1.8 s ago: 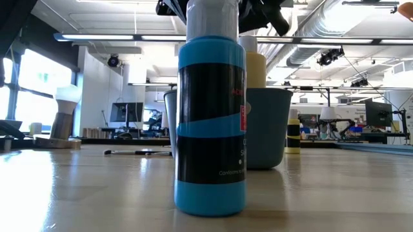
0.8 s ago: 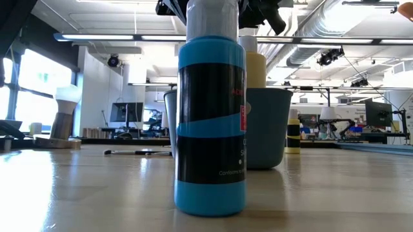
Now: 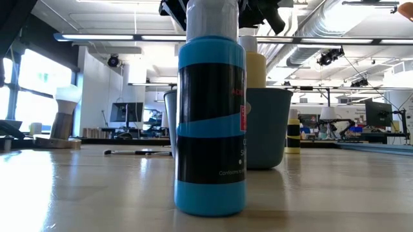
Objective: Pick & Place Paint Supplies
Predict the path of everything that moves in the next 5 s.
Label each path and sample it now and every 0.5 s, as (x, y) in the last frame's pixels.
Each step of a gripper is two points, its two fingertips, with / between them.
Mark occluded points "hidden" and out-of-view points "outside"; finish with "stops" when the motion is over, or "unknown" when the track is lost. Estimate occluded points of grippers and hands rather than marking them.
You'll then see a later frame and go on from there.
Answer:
robot's left gripper: (185, 30)/(190, 20) (185, 30)/(191, 20) (189, 19)/(196, 11) outside outside outside outside outside outside outside outside
robot's right gripper: (227, 28)/(227, 27) (227, 28)/(227, 27) (236, 34)/(236, 33) outside outside outside outside outside outside outside outside

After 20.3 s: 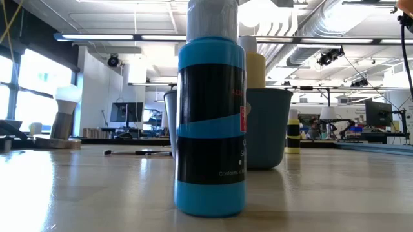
robot's left gripper: outside outside outside outside outside outside outside (160, 6)/(166, 2) (168, 33)/(171, 28) (174, 60)/(175, 56) (175, 76)/(175, 74)

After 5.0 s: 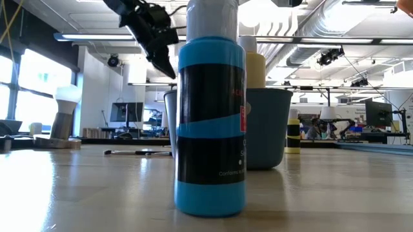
robot's left gripper: (175, 76)/(175, 74) (172, 103)/(171, 102) (168, 125)/(167, 124) (164, 138)/(163, 137) (162, 144)/(162, 144) (165, 143)/(164, 143) (158, 144)/(158, 144) (157, 144)/(157, 144) (154, 133)/(154, 133) (149, 110)/(149, 110) (175, 70)/(175, 70)

